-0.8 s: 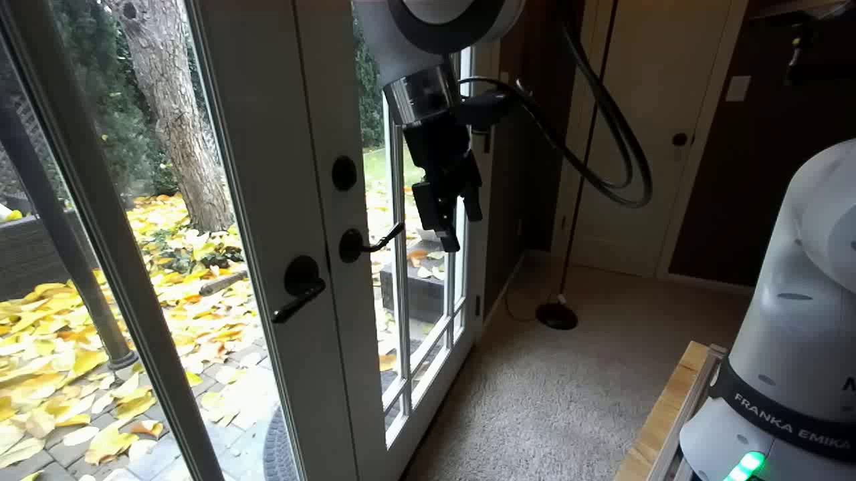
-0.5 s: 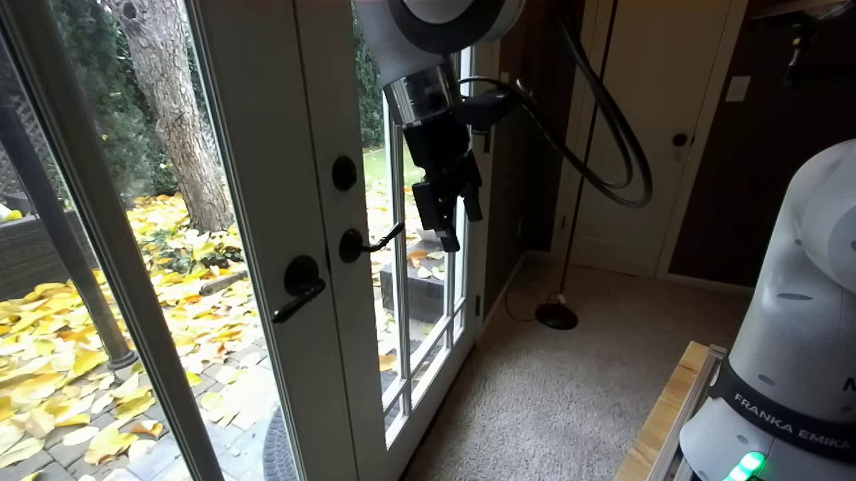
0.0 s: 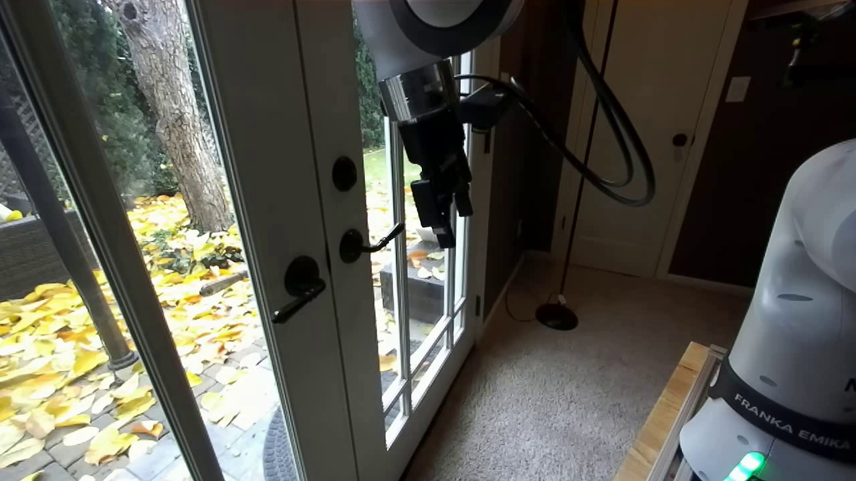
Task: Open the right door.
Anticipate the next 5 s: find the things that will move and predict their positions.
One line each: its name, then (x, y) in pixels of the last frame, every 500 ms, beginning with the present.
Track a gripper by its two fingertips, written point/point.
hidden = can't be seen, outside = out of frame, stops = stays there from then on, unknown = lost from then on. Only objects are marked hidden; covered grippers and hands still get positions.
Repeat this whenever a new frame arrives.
gripper: (465, 212)/(448, 242) (459, 175)/(460, 198) (457, 161)/(472, 178) (453, 192)/(466, 196) (467, 212)/(473, 202) (464, 224)/(467, 209) (439, 221)/(436, 203) (424, 230)/(413, 204) (408, 240)/(401, 225) (400, 242)/(392, 225) (396, 238)/(391, 229)

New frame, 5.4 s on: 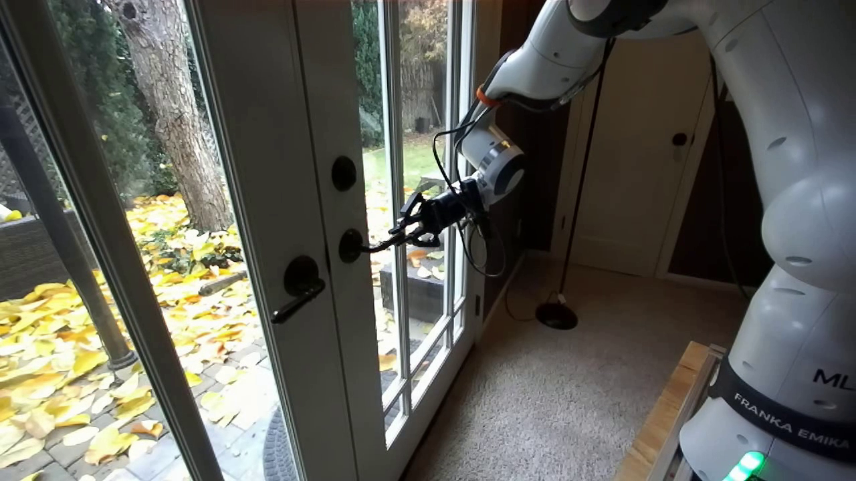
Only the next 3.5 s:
white glass-paned door: (400, 192) (400, 192) (402, 197) (411, 206) (425, 214) (432, 217) stops
gripper: (397, 244)/(392, 235) (395, 258)/(392, 248) (396, 279)/(393, 268) (412, 280)/(409, 270) (451, 277)/(443, 260) (485, 252)/(463, 223) (524, 201)/(502, 176) (561, 179)/(550, 162)

